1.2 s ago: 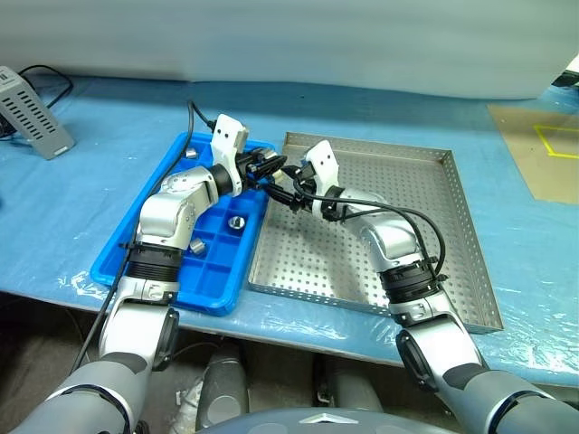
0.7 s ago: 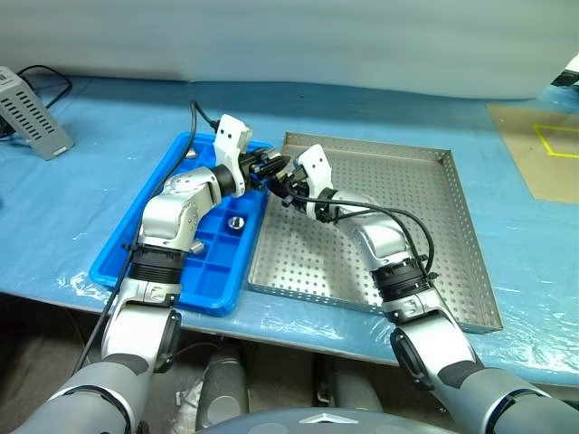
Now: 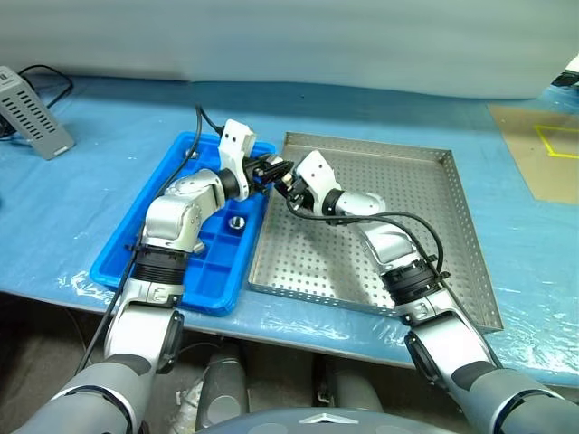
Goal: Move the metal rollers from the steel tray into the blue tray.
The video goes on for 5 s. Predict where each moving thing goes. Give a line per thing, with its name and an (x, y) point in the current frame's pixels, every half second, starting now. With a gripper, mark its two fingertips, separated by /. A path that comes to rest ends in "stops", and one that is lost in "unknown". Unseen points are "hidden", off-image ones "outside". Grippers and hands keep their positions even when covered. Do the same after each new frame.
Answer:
large metal roller: (287, 179) hidden (289, 173) (301, 155) (311, 137) (298, 151) (253, 192) (235, 230) (218, 255) (203, 264) (192, 274)
small metal roller: (275, 162) (278, 160) (268, 160) (260, 159) (254, 157) (241, 161) (203, 175) (200, 173) (202, 176) (208, 181) (206, 177)
left gripper: (293, 164)/(280, 156) (297, 161)/(283, 154) (288, 163)/(277, 156) (281, 162)/(270, 154) (275, 161)/(263, 152) (263, 166)/(250, 155) (223, 180)/(210, 166) (220, 177)/(206, 165) (221, 179)/(207, 168) (227, 185)/(214, 173) (227, 180)/(212, 169)
right gripper: (275, 183)/(290, 170) (282, 175)/(293, 165) (282, 172)/(287, 159) (292, 156)/(301, 145) (301, 141)/(316, 134) (286, 158)/(303, 150) (243, 204)/(256, 192) (226, 243)/(238, 229) (210, 269)/(223, 253) (202, 271)/(214, 255) (214, 243)/(225, 230)

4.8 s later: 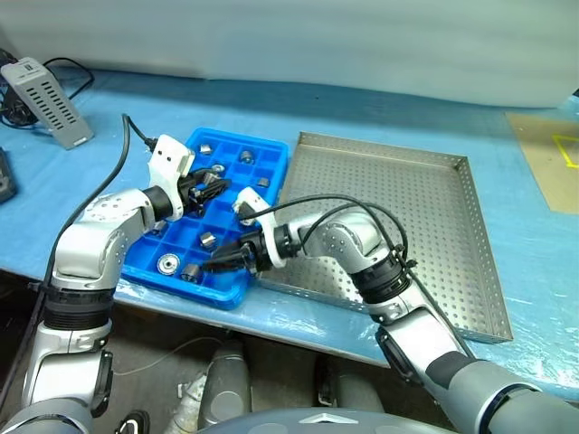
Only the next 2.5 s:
small metal roller: (211, 179) (200, 174) (214, 181) (218, 198) (209, 199) hidden
left gripper: (231, 183)/(217, 171) (221, 175)/(204, 165) (232, 183)/(218, 174) (246, 187)/(223, 175) (243, 189)/(223, 169) (262, 203)/(239, 187)
right gripper: (201, 267)/(212, 254) (233, 206)/(245, 194) (234, 206)/(248, 194) (236, 204)/(250, 193) (290, 204)/(306, 192) (299, 192)/(315, 184)

